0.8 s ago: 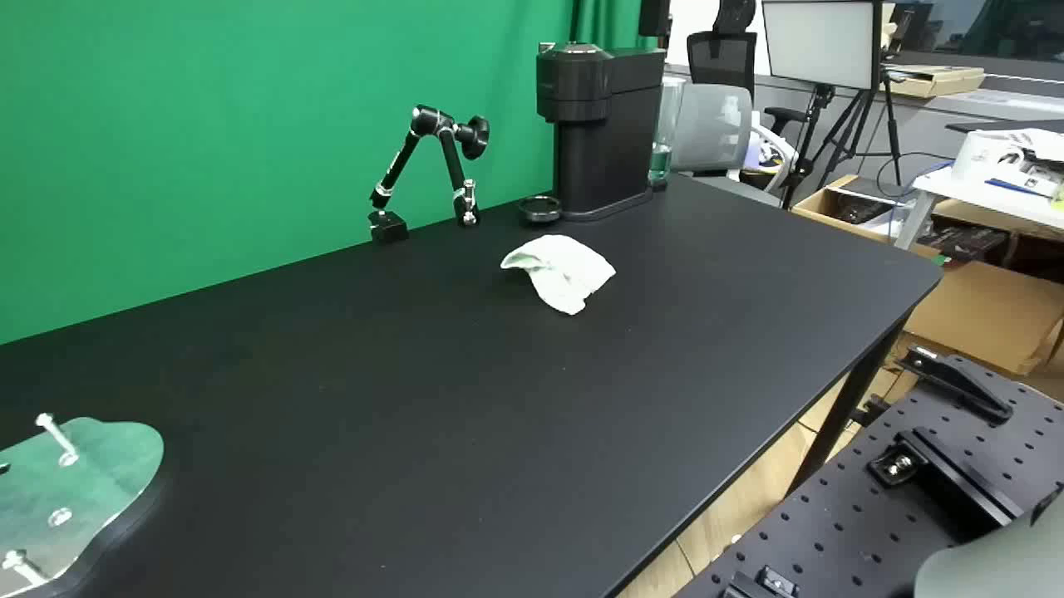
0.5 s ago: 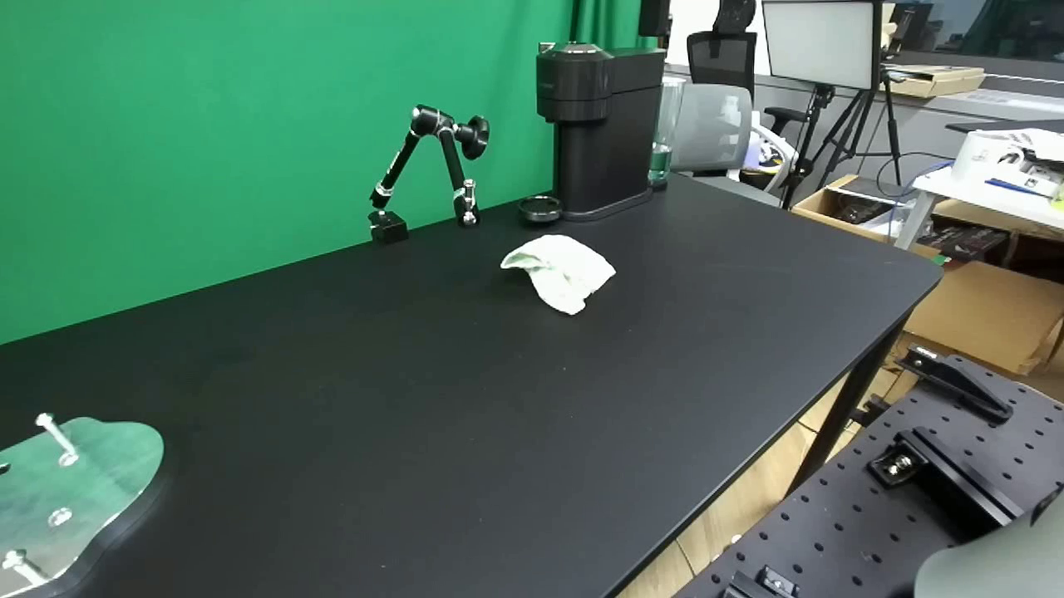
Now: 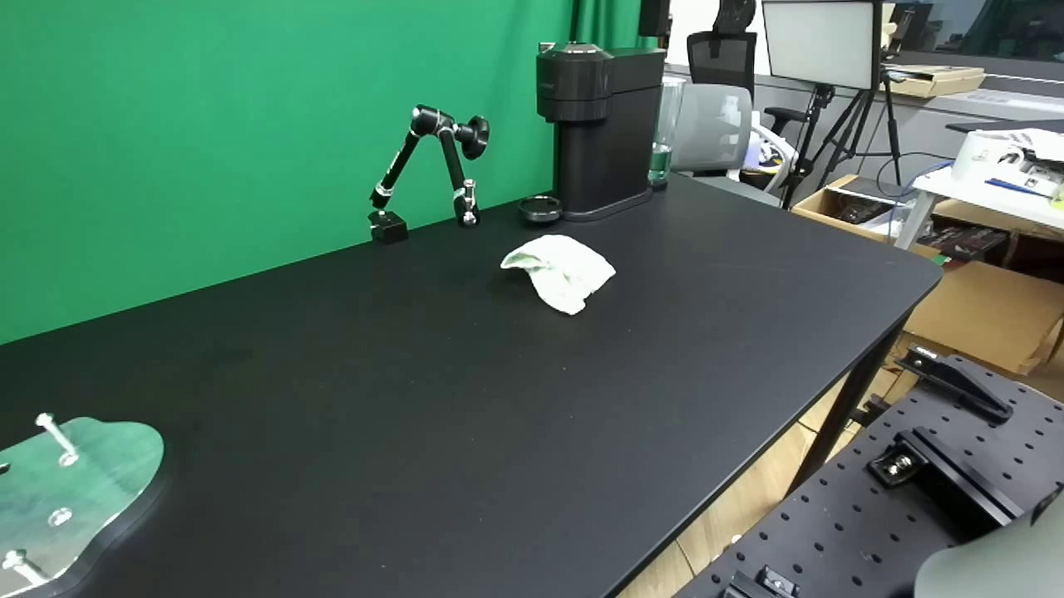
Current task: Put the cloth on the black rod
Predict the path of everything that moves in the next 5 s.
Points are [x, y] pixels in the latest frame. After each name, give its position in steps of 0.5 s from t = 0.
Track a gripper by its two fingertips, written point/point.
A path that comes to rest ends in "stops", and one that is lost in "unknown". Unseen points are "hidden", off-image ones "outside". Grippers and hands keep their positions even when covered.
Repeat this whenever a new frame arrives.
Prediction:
white cloth: [562, 271] [562, 271] [562, 271] [562, 271] [562, 271] [562, 271] [562, 271] [562, 271] [562, 271] [552, 254] [542, 238]
gripper: [726, 30]/[654, 35] [706, 60]/[642, 74] [690, 138]/[651, 163] [671, 157]/[640, 184] [647, 170]/[625, 205] [596, 183]/[573, 221] [574, 203]/[547, 238] [567, 219]/[540, 254] [560, 231]/[533, 265] [555, 250]/[539, 269] [543, 246]/[542, 247]

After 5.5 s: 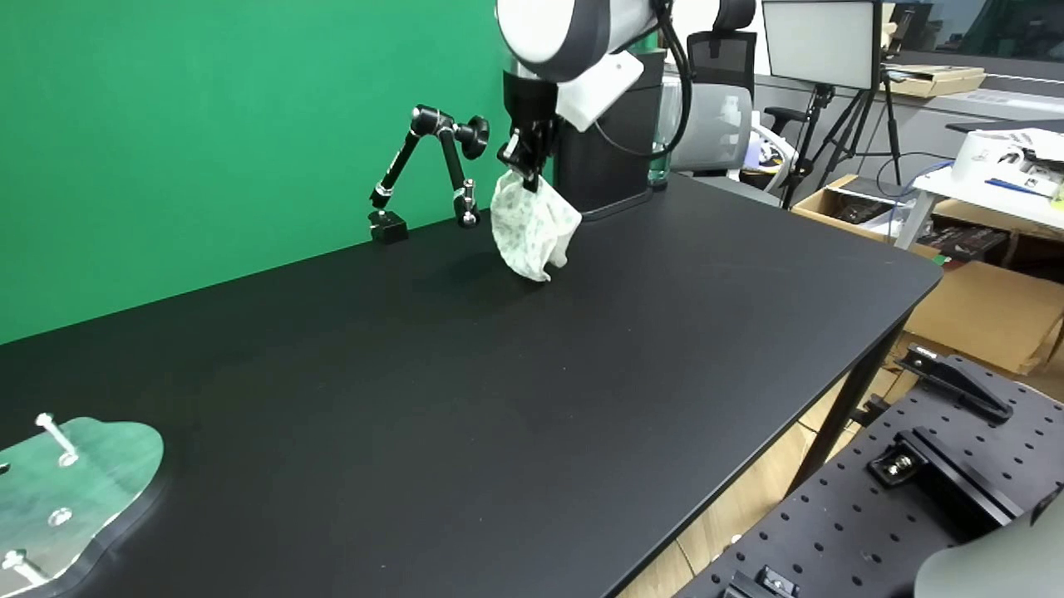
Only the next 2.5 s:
white cloth: [532, 223] [497, 179] [462, 136] [456, 164] [459, 176] [459, 177]
gripper: [532, 186]/[532, 186] [505, 103]/[504, 104] [445, 98]/[444, 98] [413, 146]/[413, 147] [426, 166]/[416, 180] [434, 150]/[410, 182]

